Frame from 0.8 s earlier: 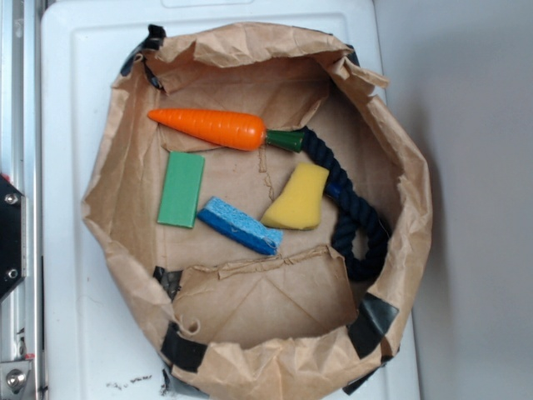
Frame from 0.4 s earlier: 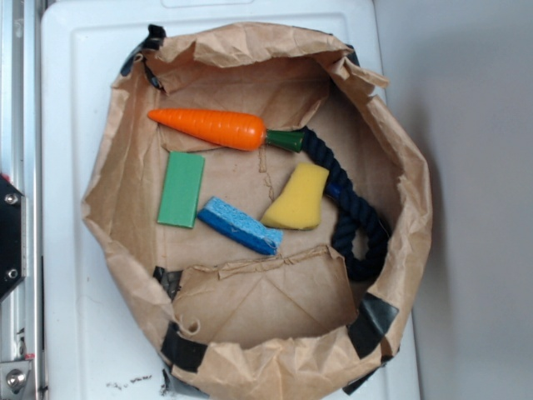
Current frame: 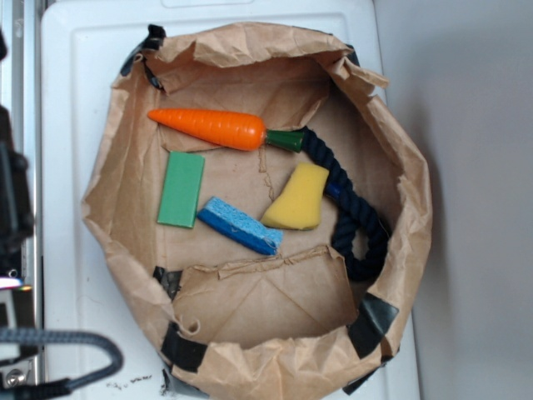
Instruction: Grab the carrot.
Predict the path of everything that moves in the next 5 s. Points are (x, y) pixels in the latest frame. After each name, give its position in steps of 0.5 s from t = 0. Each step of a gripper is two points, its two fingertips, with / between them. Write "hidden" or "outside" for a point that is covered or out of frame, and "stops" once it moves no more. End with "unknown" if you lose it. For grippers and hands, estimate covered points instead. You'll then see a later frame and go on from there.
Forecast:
black robot gripper: outside outside (174, 197)/(180, 142) (274, 200)/(278, 142) (283, 200)/(287, 142) (277, 204)/(281, 146) (252, 210)/(256, 152) (235, 196)/(246, 140) (234, 174)/(252, 121) (225, 160)/(246, 110) (223, 155)/(239, 106)

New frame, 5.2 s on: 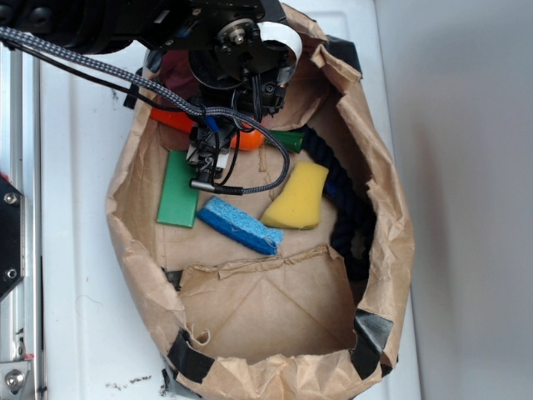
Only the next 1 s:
orange toy carrot: (227, 130) (224, 138) (222, 140)
black robot gripper: (223, 153)/(237, 105) (223, 159)/(233, 119) (222, 160)/(231, 122)

